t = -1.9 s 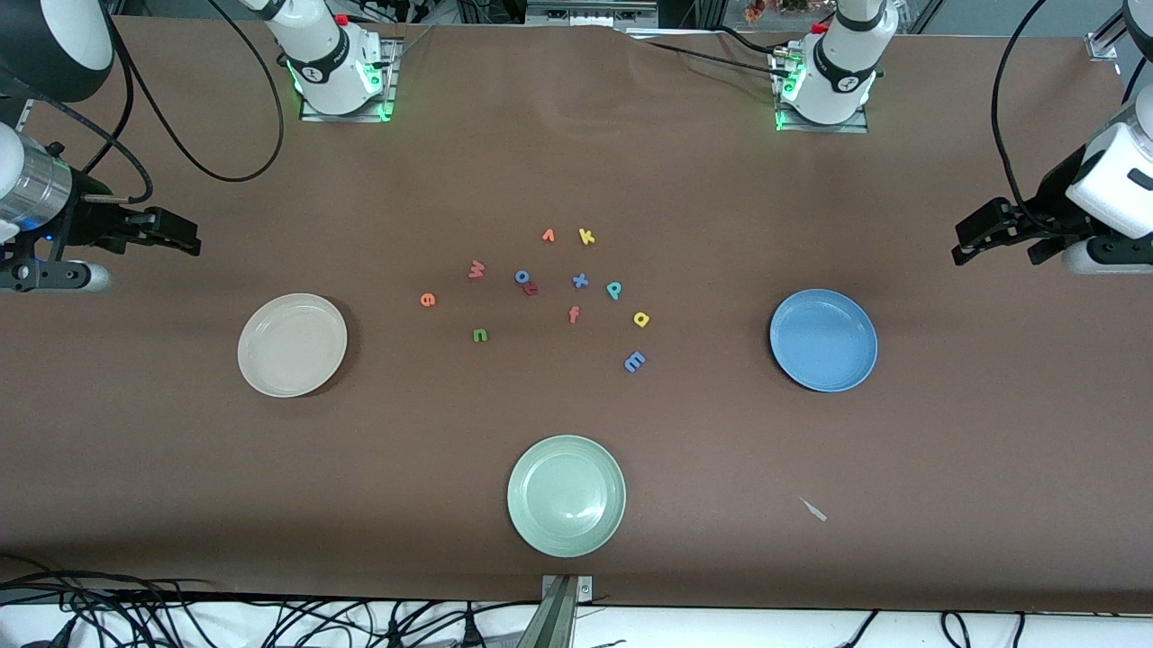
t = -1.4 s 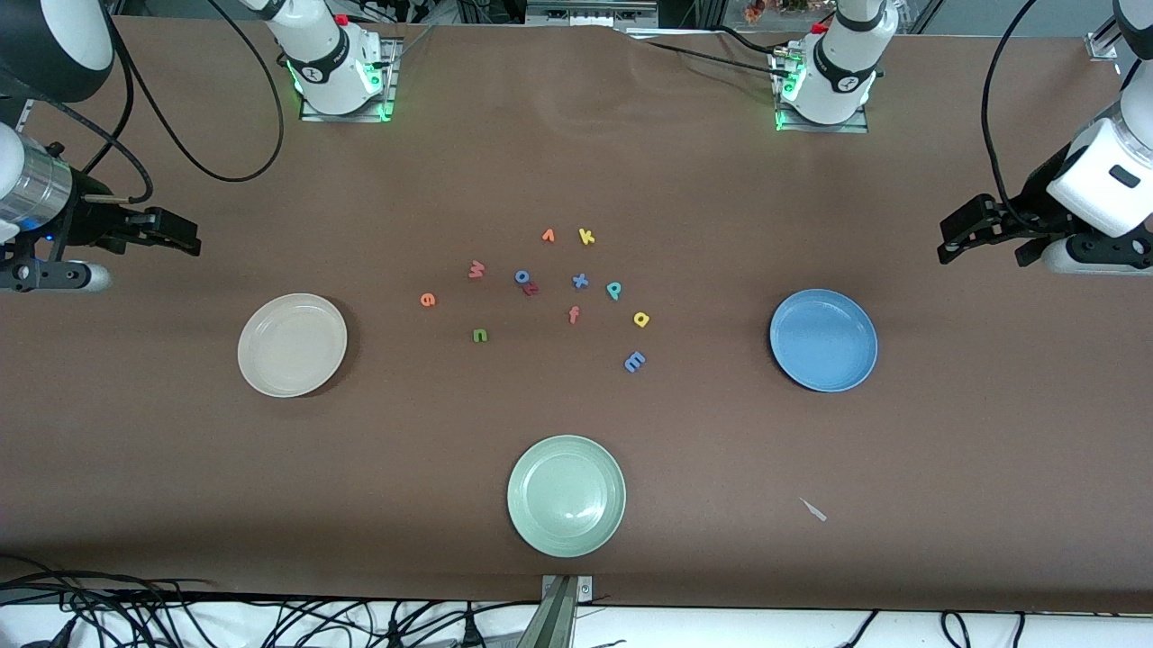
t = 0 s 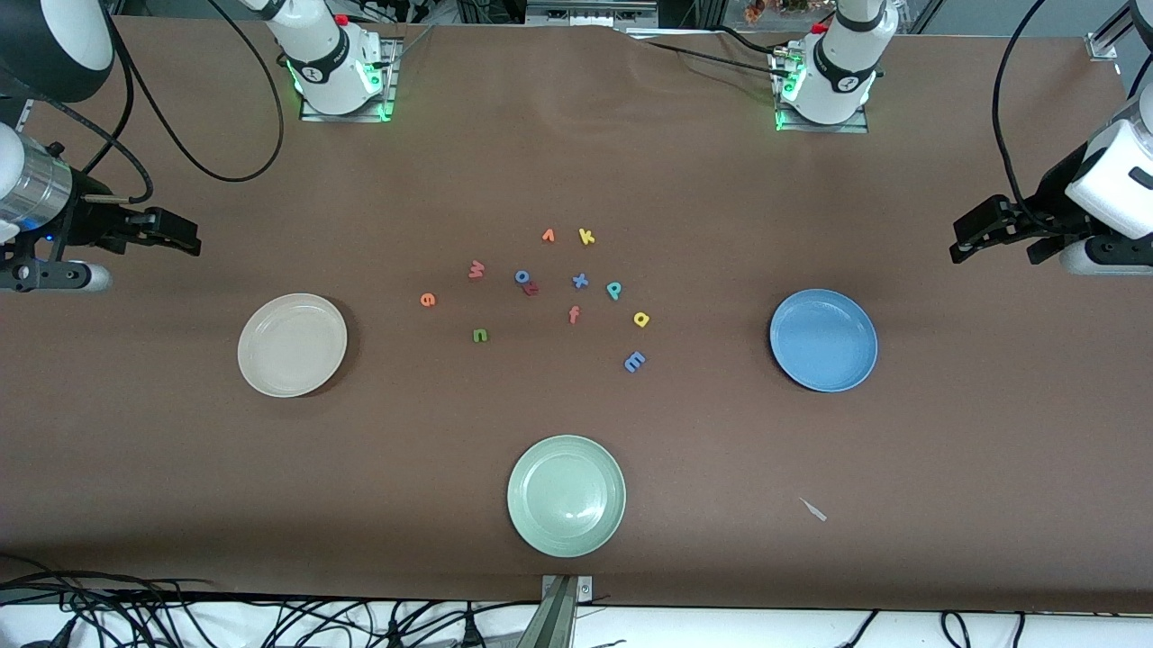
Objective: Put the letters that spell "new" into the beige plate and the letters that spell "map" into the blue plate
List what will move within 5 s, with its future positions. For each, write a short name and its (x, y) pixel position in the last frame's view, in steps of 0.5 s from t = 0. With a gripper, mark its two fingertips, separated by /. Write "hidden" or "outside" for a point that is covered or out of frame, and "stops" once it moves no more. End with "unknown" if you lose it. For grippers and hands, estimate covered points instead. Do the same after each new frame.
robot's right gripper: (129, 248)/(196, 249) (129, 248)/(196, 249) (129, 248)/(196, 249) (129, 248)/(196, 249) (129, 248)/(196, 249) (129, 248)/(196, 249) (129, 248)/(196, 249) (129, 248)/(196, 249) (131, 248)/(198, 249) (144, 251)/(211, 248) (229, 276)/(288, 269)

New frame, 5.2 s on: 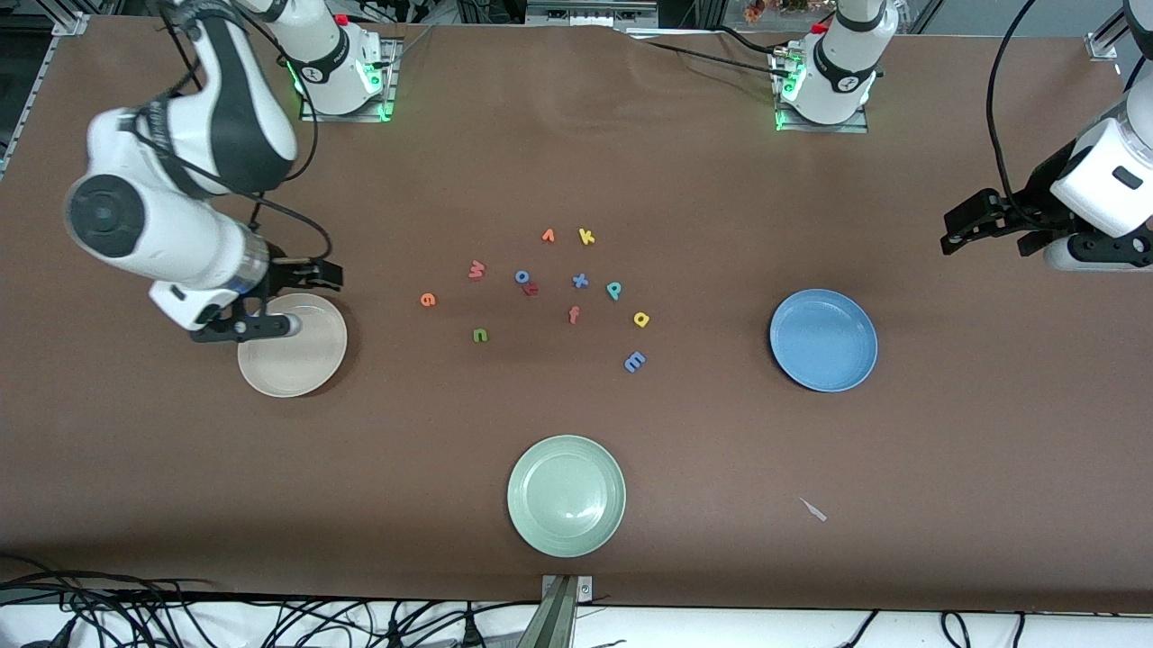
orange letter e: (427, 299) (427, 299) (427, 299) (427, 299) (427, 299) hidden hidden hidden (310, 326) (310, 331) hidden
robot's left gripper: (944, 247)/(1016, 248) (944, 246)/(1015, 247) (937, 244)/(1009, 246) (930, 243)/(1002, 246) (918, 241)/(990, 246) (896, 236)/(968, 244) (832, 228)/(902, 243) (747, 264)/(804, 288) (648, 289)/(694, 319) (608, 314)/(646, 342) (612, 318)/(646, 350)
robot's right gripper: (279, 291)/(335, 286) (355, 294)/(406, 291) (385, 305)/(431, 301) (403, 301)/(447, 298) (411, 303)/(441, 301) (417, 304)/(434, 303) (418, 308)/(432, 308) (352, 318)/(366, 316) (295, 327)/(314, 322) (304, 326)/(353, 319) (380, 299)/(428, 303)

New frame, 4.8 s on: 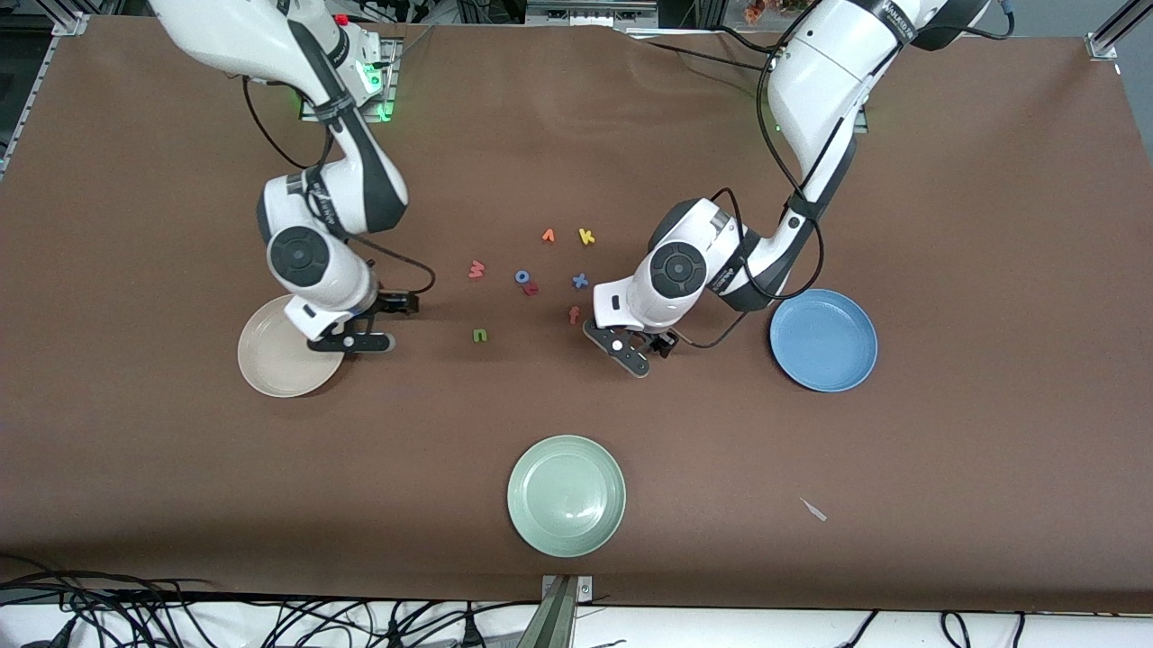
red letter w: (476, 270) (476, 270) (476, 270) (476, 270) (476, 270) (476, 270) (432, 284) (352, 310) (319, 328) hidden hidden
robot's left gripper: (612, 316)/(648, 346) (612, 332)/(644, 365) (614, 349)/(635, 370) (623, 360)/(633, 369) (683, 351)/(695, 360) (789, 345)/(801, 355) (794, 329)/(811, 344) (741, 314)/(784, 340) (664, 310)/(713, 316) (623, 326)/(667, 310) (620, 338)/(649, 302)
robot's right gripper: (354, 311)/(403, 311) (409, 282)/(455, 289) (434, 262)/(477, 272) (446, 262)/(488, 272) (459, 265)/(486, 271) (467, 268)/(479, 271) (436, 278)/(449, 280) (333, 306)/(348, 306) (302, 327)/(321, 325) (311, 334)/(360, 329) (374, 330)/(423, 325)

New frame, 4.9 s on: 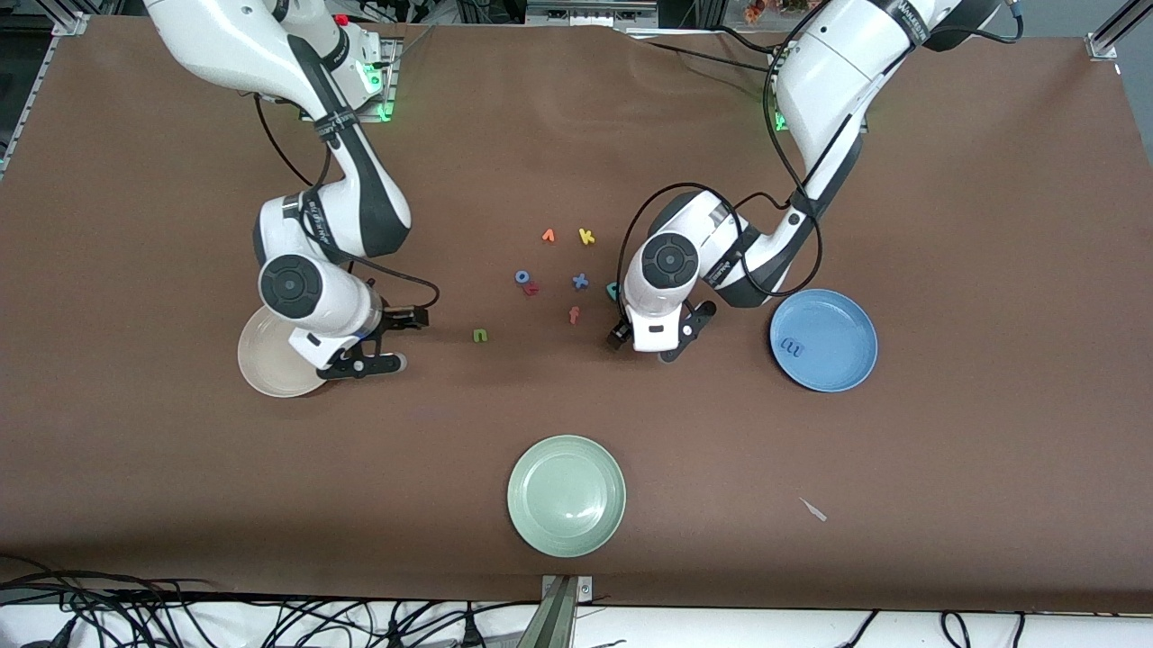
robot's left gripper: (619, 337)/(649, 302) (617, 329)/(644, 295) (632, 330)/(649, 308) (635, 326)/(643, 316) (649, 335)/(658, 325) (702, 329)/(715, 322) (772, 330)/(788, 329) (805, 341)/(820, 341) (783, 335)/(821, 338) (715, 312)/(765, 312) (650, 289)/(697, 285)
robot's right gripper: (367, 330)/(416, 325) (426, 333)/(473, 331) (446, 342)/(492, 338) (461, 339)/(499, 335) (468, 338)/(492, 336) (472, 338)/(485, 336) (446, 342)/(459, 340) (355, 335)/(369, 333) (307, 331)/(321, 331) (298, 329)/(343, 328) (308, 311)/(362, 307)

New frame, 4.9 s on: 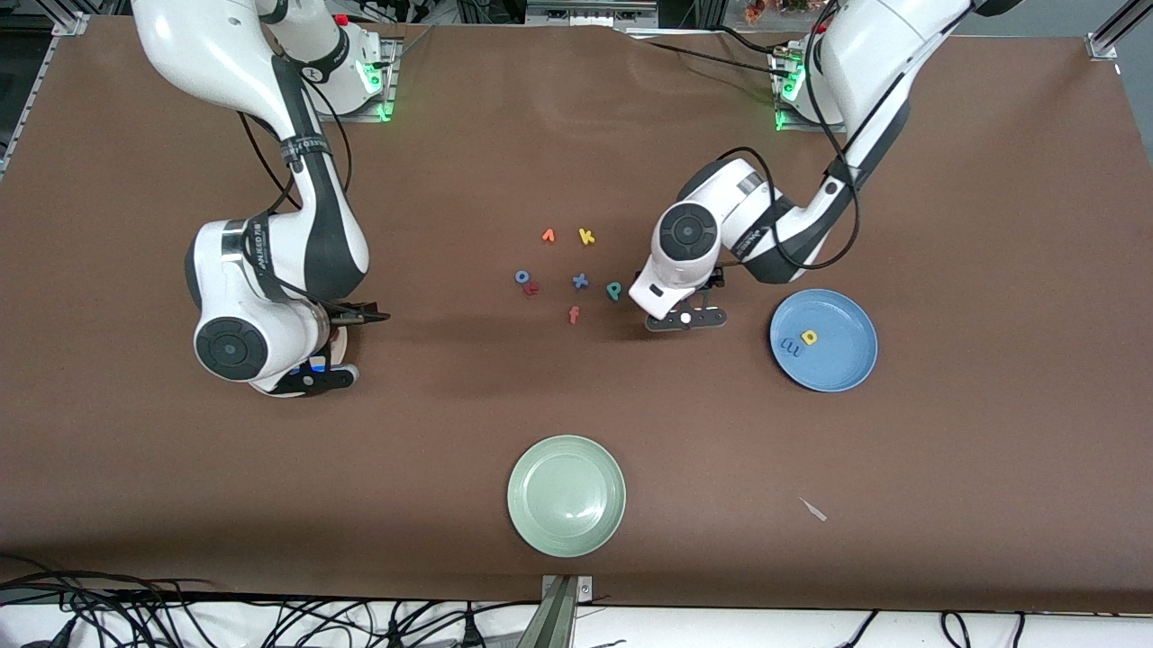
robot's left gripper: (653, 290)/(701, 286) (642, 301)/(690, 291) (620, 290)/(665, 274) (593, 284)/(635, 265) (582, 272)/(623, 255) (600, 283)/(632, 266) (595, 291)/(624, 276) (600, 293)/(625, 280) (604, 292)/(619, 284) (624, 277)/(636, 271) (677, 261)/(691, 257)
robot's right gripper: (310, 313)/(364, 309) (302, 300)/(358, 294) (240, 262)/(302, 252) (153, 213)/(222, 208) (146, 203)/(215, 199) (150, 210)/(218, 207) (150, 211)/(218, 208) (149, 218)/(217, 215) stops

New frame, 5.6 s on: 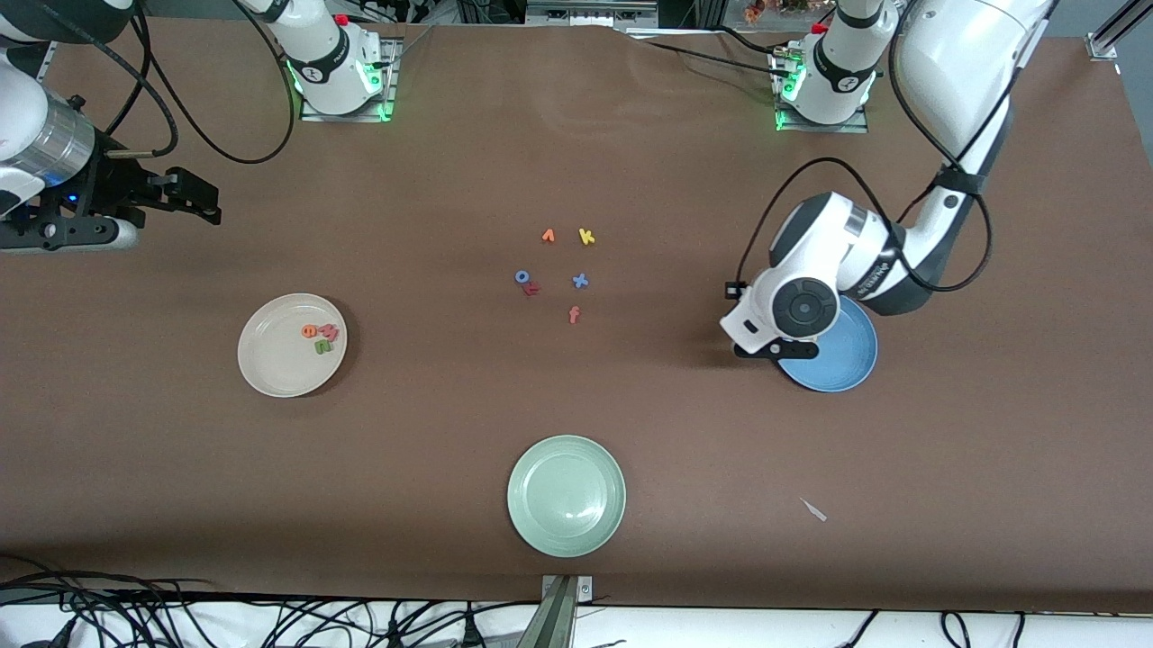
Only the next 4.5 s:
robot's left gripper: (754, 287)/(770, 287) (798, 320)/(814, 321) (817, 337)/(831, 340) (813, 334)/(845, 343) (802, 282)/(856, 297) (801, 210)/(861, 226) (778, 165)/(839, 185) (783, 146)/(848, 164) (836, 201)/(907, 213) (858, 213)/(931, 223)

